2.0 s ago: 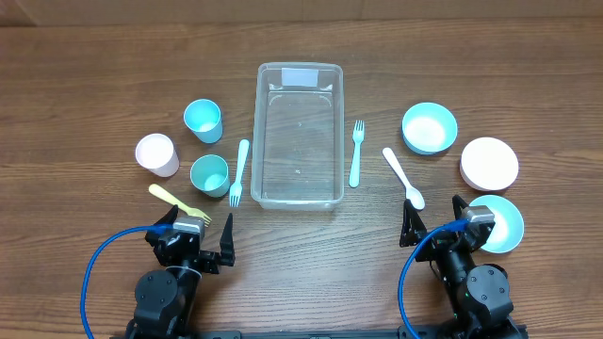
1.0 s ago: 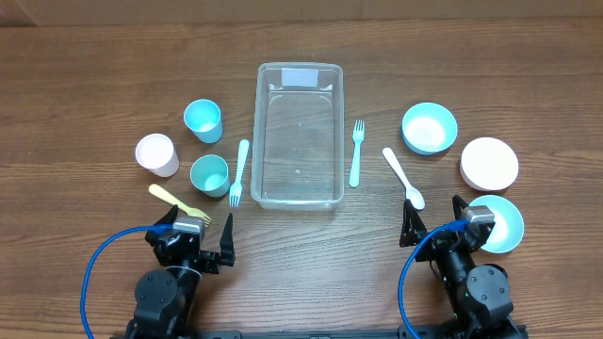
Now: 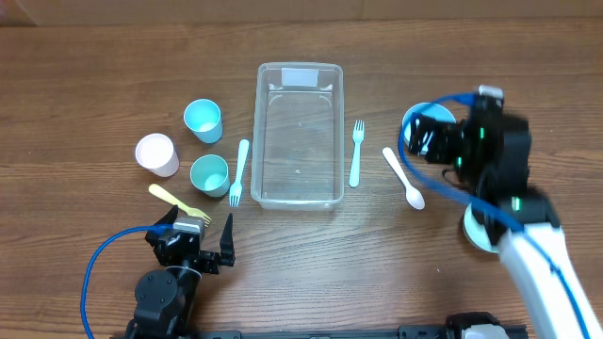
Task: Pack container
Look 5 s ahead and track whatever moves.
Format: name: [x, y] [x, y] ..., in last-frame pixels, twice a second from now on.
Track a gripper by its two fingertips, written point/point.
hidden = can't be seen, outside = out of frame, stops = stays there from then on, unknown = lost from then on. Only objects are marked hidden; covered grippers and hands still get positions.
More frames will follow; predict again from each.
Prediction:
light blue bowl: [430, 128] [430, 128] [430, 128] [427, 117] [424, 64] [328, 81] [299, 110] [303, 114] [308, 118] stops
robot's right gripper: [414, 116]/[459, 125] [445, 87]/[485, 90] [432, 126]/[459, 126] [443, 122]/[443, 122] [449, 55]/[449, 55] [335, 83]/[335, 83] [317, 103]/[317, 103] [307, 104]/[323, 100] [429, 75]/[451, 79] [486, 112]/[511, 126] [476, 136]/[508, 153]

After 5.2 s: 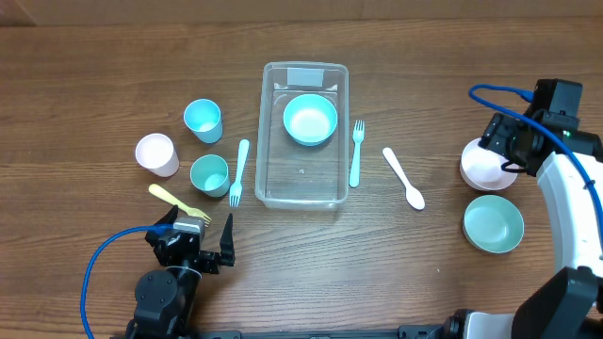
pale pink bowl: [489, 164] [484, 162] [479, 160] [443, 125] [335, 73] [306, 101] [310, 119] stops
mint green bowl: [494, 224] [494, 224] [494, 224] [494, 224] [494, 224] hidden [494, 224] [494, 224] [494, 224] [494, 224] [474, 204]
robot's right gripper: [489, 135]/[523, 153] [498, 152]/[529, 170] [501, 172]/[503, 174] [507, 107]/[507, 107] [362, 70]/[362, 70] [332, 97]/[332, 97] [320, 99]/[341, 98] [475, 115]/[499, 127] [489, 182]/[520, 209] [485, 220]/[514, 249] [489, 228]/[490, 229]

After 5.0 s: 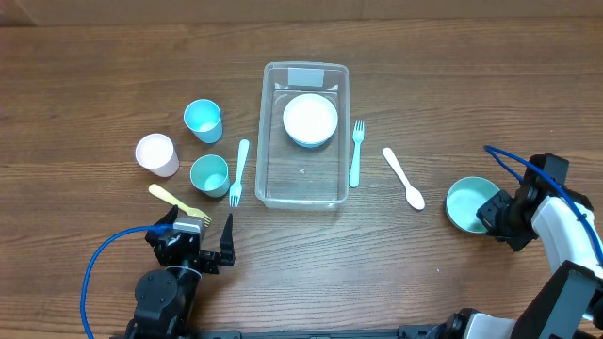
mint green bowl: [474, 204] [437, 126] [349, 101] [308, 115] stops
robot's left gripper: [180, 207]/[230, 216] [180, 207]/[230, 216] [180, 207]/[230, 216] [180, 207]/[230, 216] [180, 207]/[230, 216] [180, 207]/[230, 216] [180, 207]/[230, 216] [188, 202]/[237, 214] [178, 174]/[231, 178] [167, 157]/[216, 153] [92, 170]/[139, 152]
robot's right gripper: [489, 228]/[490, 229] [498, 149]/[498, 149] [345, 92]/[345, 92] [332, 103]/[334, 103] [369, 85]/[395, 88] [405, 146]/[433, 152] [401, 161]/[449, 171] stops

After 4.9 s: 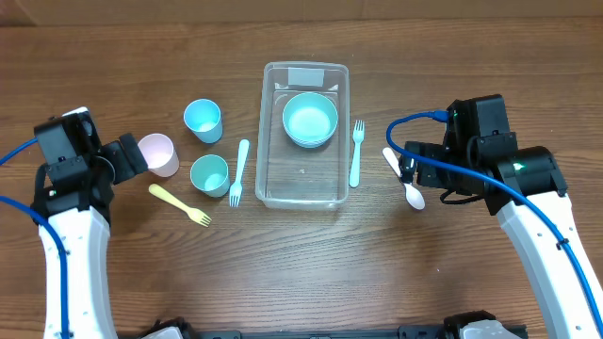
pale pink cup: [157, 154] [154, 152] [144, 144] [170, 127] [263, 151] [314, 144] [322, 161] stops
robot's left gripper: [84, 169]/[133, 149] [115, 170]/[156, 156] [139, 157]/[139, 157] [148, 94]/[148, 94] [309, 153]/[309, 153] [303, 139]/[303, 139] [310, 158]/[318, 163] [309, 151]/[327, 163] [170, 90]/[204, 92] [166, 119]/[196, 116] [193, 123]/[195, 123]

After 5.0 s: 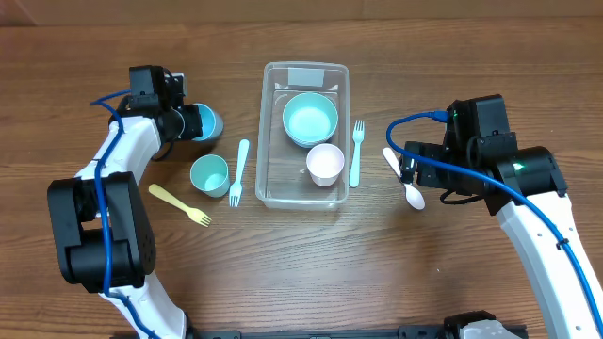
blue cup: [204, 122] [221, 96] [278, 130] [323, 158] stops
teal green cup: [210, 175] [210, 175] [210, 175] [210, 175] [210, 175] [210, 175] [212, 173] [218, 167] [248, 147] [292, 144] [317, 140]
robot's left gripper: [194, 124]/[195, 124] [219, 57]/[219, 57] [315, 141]/[315, 142] [303, 139]/[324, 153] [202, 107]/[235, 113] [172, 165]/[206, 161] [184, 170]/[222, 167] [207, 168]/[207, 168] [199, 126]/[199, 126] [283, 140]/[284, 140] [307, 127]/[307, 127]

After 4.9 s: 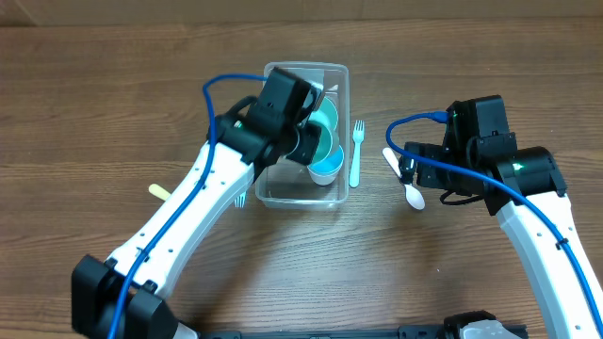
teal green cup: [315, 140] [328, 140] [326, 148] [324, 155] stops
robot's left gripper: [306, 136]/[306, 137] [317, 135]/[317, 136] [308, 140]/[318, 146] [305, 78]/[347, 99] [243, 97]/[296, 116] [140, 181]/[193, 161] [200, 201]/[234, 168] [204, 205]/[244, 187] [213, 197]/[246, 191] [223, 195]/[234, 194] [223, 192]/[229, 192]

